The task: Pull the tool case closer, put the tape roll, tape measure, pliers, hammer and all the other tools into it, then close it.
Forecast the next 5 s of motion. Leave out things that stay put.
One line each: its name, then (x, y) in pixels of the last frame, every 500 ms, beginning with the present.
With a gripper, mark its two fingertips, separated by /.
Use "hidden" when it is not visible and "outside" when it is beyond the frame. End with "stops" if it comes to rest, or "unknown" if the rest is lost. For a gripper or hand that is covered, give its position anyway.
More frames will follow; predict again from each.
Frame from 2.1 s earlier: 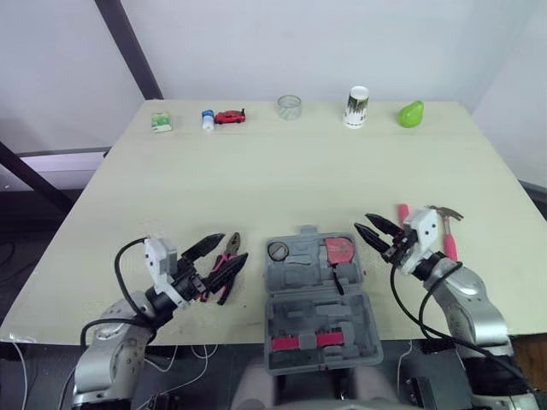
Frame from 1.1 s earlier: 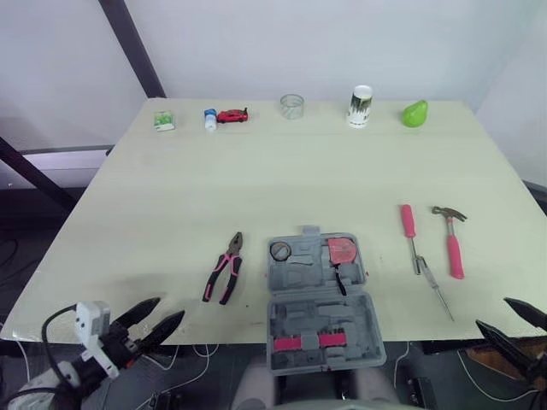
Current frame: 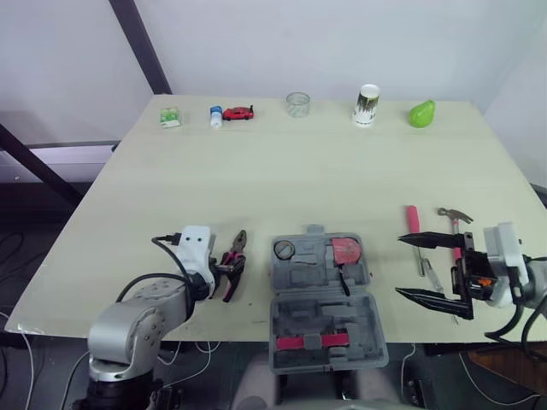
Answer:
pink and black pliers: (230, 267) (230, 267) (225, 271) (232, 259) (248, 236) (264, 214) (267, 210) (286, 221) (342, 254) (368, 264) (340, 263)
left gripper: (211, 260)/(241, 266) (215, 264)/(242, 268) (215, 271)/(235, 274) (228, 258)/(241, 265) (250, 233)/(256, 246) (271, 208)/(271, 228) (277, 204)/(276, 226) (282, 207)/(283, 234) (266, 218)/(273, 254) (215, 248)/(218, 288) (214, 244)/(216, 287)
right gripper: (395, 289)/(398, 238) (390, 290)/(392, 241) (387, 290)/(390, 240) (365, 278)/(371, 232) (330, 258)/(338, 218) (294, 239)/(306, 204) (285, 230)/(292, 209) (300, 236)/(303, 224) (364, 270)/(366, 254) (391, 280)/(392, 263) (362, 273)/(363, 256)

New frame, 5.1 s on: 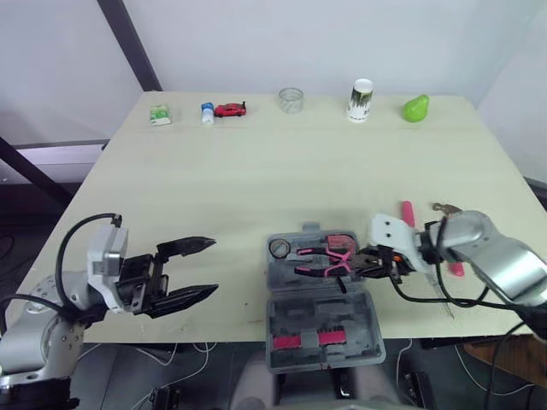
pink and black pliers: (332, 262) (306, 270) (301, 273) (301, 273) (301, 273) (299, 275) (293, 283) (293, 284) (299, 280) stops
grey tool case: (321, 301) (321, 301) (318, 302) (318, 302) (318, 302) (316, 302) (310, 309) (308, 310) (314, 307) stops
clear tester screwdriver: (433, 283) (433, 283) (432, 283) hidden hidden (427, 281) (414, 286) (413, 287) (425, 285) (430, 284) (430, 284)
left gripper: (216, 242)/(219, 285) (217, 244)/(219, 285) (212, 244)/(214, 285) (209, 250)/(212, 291) (208, 254)/(211, 293) (207, 256)/(209, 295) (206, 258)/(210, 296) (210, 263)/(216, 299) (206, 277)/(221, 303) (199, 280)/(218, 303) (223, 279)/(232, 293)
right gripper: (354, 272)/(356, 255) (324, 275)/(326, 264) (315, 279)/(317, 262) (301, 284)/(301, 246) (297, 263)/(297, 259) (294, 268)/(294, 264) (287, 276)/(287, 271) (299, 282)/(301, 275) (364, 297)/(376, 277) (434, 322)/(457, 298) (418, 302)/(429, 288)

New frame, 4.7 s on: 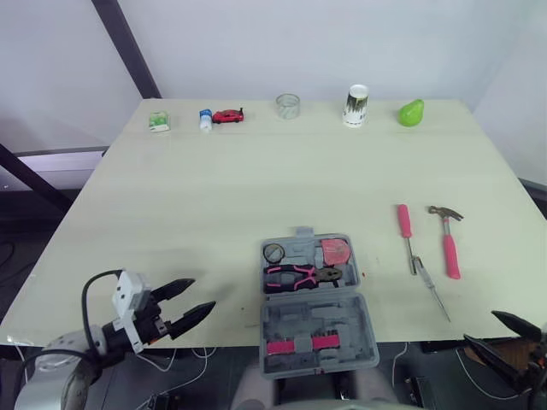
pink and black pliers: (302, 278) (302, 278) (302, 278) (302, 275) (303, 267) (304, 259) (306, 254) (307, 248) (312, 245) (316, 246) (319, 247)
grey tool case: (316, 306) (316, 306) (316, 305) (314, 302) (314, 293) (313, 284) (316, 278) (318, 271) (323, 269) (327, 269) (330, 271)
left gripper: (195, 279)/(215, 302) (235, 284)/(239, 293) (249, 301)/(249, 305) (269, 293)/(269, 295) (270, 283)/(270, 285) (271, 274)/(271, 276) (274, 268)/(274, 271) (276, 263)/(276, 265) (282, 260)/(282, 263) (286, 260)/(286, 262) (289, 261)/(289, 263)
right gripper: (463, 335)/(491, 312) (397, 291)/(401, 281) (366, 289)/(367, 285) (354, 291)/(354, 288) (352, 284)/(352, 281) (352, 276)/(352, 274) (353, 270)/(353, 267) (354, 264)/(354, 261) (359, 262)/(359, 259) (364, 264)/(364, 261) (367, 266)/(367, 263)

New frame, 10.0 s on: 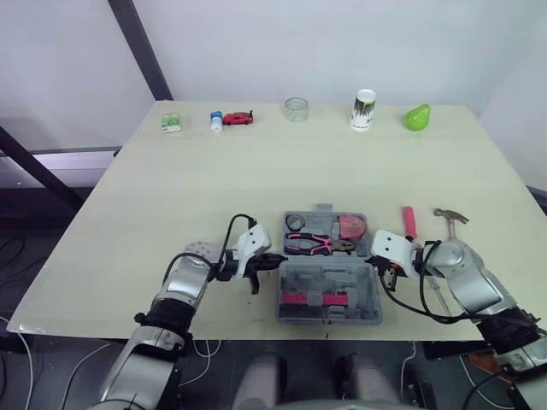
clear tester screwdriver: (434, 285) (433, 285) (432, 284) (432, 284) (434, 284) (433, 284) (432, 284) (432, 283) (423, 277) (402, 263) (373, 255)
left gripper: (287, 258)/(287, 261) (273, 247)/(273, 249) (258, 235)/(259, 238) (209, 256)/(223, 268) (193, 261)/(213, 278) (222, 233)/(237, 257) (262, 220)/(269, 254) (277, 233)/(276, 276) (269, 241)/(266, 288) (257, 230)/(258, 273) (238, 226)/(242, 265)
right gripper: (364, 262)/(364, 260) (372, 243)/(373, 241) (380, 224)/(381, 222) (434, 269)/(455, 254) (479, 305)/(510, 286) (468, 278)/(501, 259) (430, 256)/(463, 241) (411, 269)/(445, 261) (404, 277)/(432, 272) (387, 264)/(402, 257) (363, 257)/(366, 250)

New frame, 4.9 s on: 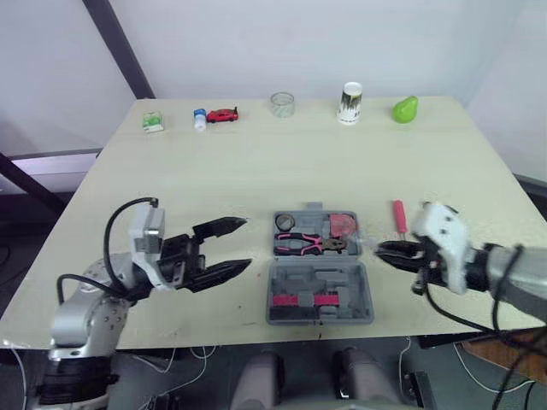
clear tester screwdriver: (385, 251) (325, 272) (320, 271) (314, 271) (310, 270) (309, 270) (307, 271) (306, 273) (311, 271) stops
left gripper: (247, 221)/(252, 261) (200, 246)/(202, 283) (210, 245)/(212, 284) (208, 251)/(209, 291) (207, 254)/(209, 294) (208, 254)/(209, 293) (211, 253)/(213, 292) (218, 249)/(223, 285) (223, 235)/(239, 256) (220, 248)/(236, 269) (245, 234)/(259, 262)
right gripper: (374, 253)/(378, 245) (317, 273)/(318, 268) (312, 272)/(313, 267) (307, 278)/(307, 264) (293, 277)/(297, 256) (292, 271)/(295, 258) (299, 268)/(299, 265) (310, 263)/(311, 260) (373, 242)/(381, 236) (445, 301)/(473, 285) (440, 273)/(469, 261)

